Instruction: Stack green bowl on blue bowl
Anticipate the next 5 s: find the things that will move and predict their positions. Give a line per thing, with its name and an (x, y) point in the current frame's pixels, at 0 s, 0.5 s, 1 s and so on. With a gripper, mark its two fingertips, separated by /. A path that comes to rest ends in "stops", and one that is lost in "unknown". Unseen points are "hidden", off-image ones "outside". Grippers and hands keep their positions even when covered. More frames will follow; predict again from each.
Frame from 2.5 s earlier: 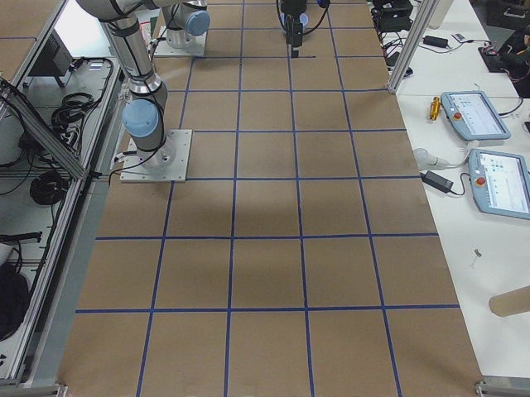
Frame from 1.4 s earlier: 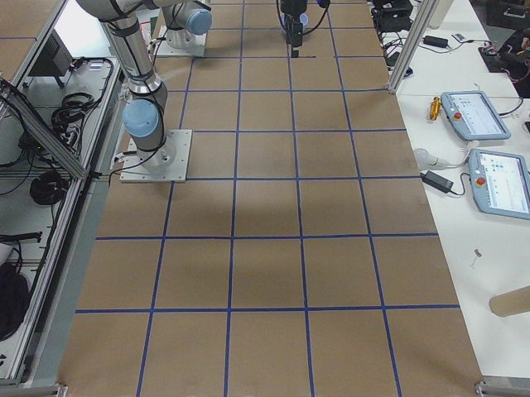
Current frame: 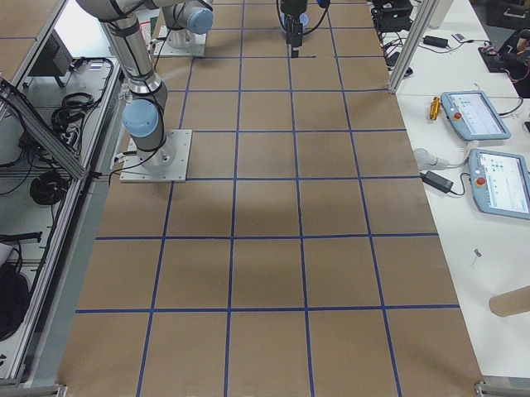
robot's left gripper: outside outside outside outside outside outside outside outside (296, 1)/(295, 2) (289, 10)/(289, 10) (283, 15)/(282, 16)

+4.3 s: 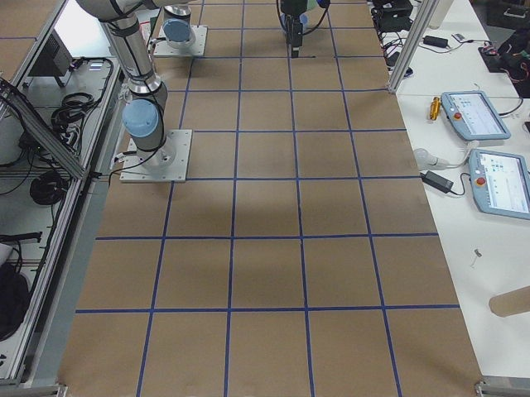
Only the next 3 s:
green bowl: (309, 4) (306, 10) (302, 15) stops
robot's left gripper: (292, 7)/(292, 7) (284, 14)/(284, 15) (282, 16)/(282, 16) (288, 7)/(281, 13) outside outside outside

